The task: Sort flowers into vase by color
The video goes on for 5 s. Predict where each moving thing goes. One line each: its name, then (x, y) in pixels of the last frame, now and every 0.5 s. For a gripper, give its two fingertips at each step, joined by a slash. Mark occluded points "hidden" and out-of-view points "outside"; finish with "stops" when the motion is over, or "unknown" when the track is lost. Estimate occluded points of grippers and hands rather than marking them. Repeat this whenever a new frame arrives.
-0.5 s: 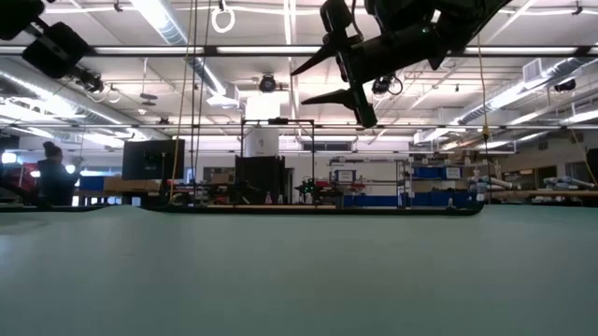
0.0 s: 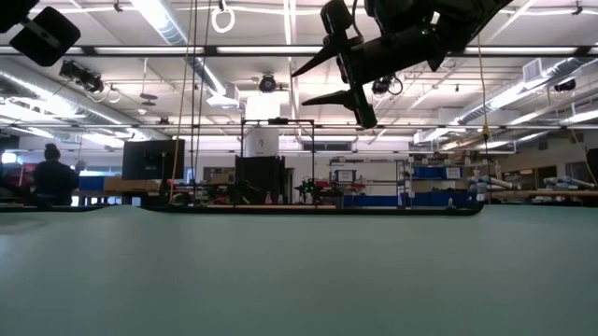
robot's left gripper: outside outside outside outside outside (176, 14)/(176, 14) (155, 18)/(155, 18) (147, 40)/(147, 40) (147, 52)/(147, 52) (146, 60)/(146, 60) (146, 61)/(146, 61)
robot's right gripper: (290, 77)/(300, 104) (288, 73)/(298, 101) (286, 37)/(292, 59) outside outside (415, 13)/(415, 14) (427, 28)/(427, 28) (430, 52)/(429, 52) (455, 65)/(455, 65) (478, 75)/(477, 75) (482, 74)/(481, 75)

